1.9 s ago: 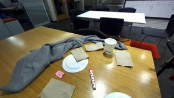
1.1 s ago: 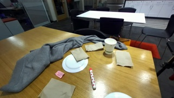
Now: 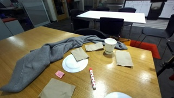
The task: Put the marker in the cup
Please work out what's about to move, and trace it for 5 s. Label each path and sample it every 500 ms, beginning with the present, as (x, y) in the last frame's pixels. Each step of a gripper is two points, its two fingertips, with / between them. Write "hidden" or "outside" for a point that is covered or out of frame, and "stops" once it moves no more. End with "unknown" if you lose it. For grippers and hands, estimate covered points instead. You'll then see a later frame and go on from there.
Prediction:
white marker with red dots: (92, 79) (92, 79) (92, 79) (92, 79) (92, 79) (93, 78) (93, 78) (93, 78) (93, 78) (95, 76) (95, 68)
gripper: (154, 16)/(151, 20) (140, 28)/(126, 33) (122, 44)/(103, 48) (115, 56)/(96, 61) (109, 61)/(93, 67) (104, 66)/(89, 73) (102, 68)/(88, 74) (100, 69)/(88, 74) (97, 72)/(89, 76) (93, 73)/(91, 74) (93, 65)/(90, 66)

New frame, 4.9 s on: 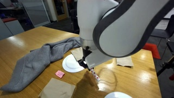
white marker with red dots: (93, 72) (99, 54) (105, 36) (111, 18) (109, 17) (108, 16) (106, 15) (106, 13) (109, 19) (113, 25) hidden
gripper: (92, 69)/(90, 70) (101, 51)/(98, 53) (109, 28)/(107, 30) (107, 16)/(104, 18) (104, 12)/(102, 13) (105, 13)/(102, 14) (105, 11)/(102, 12) (106, 7)/(103, 8) (111, 10)/(108, 11) (115, 17)/(112, 17) (116, 23)/(113, 22)

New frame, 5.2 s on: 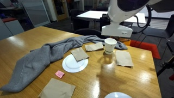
gripper: (113, 20)/(110, 20) (111, 25)/(109, 25) (112, 28)/(110, 28) (114, 32)/(111, 32) (112, 33)/(109, 33) (111, 36)/(108, 36) (109, 37)/(107, 37) (111, 36)/(103, 36) (109, 24)/(97, 23) (117, 11)/(102, 10) outside

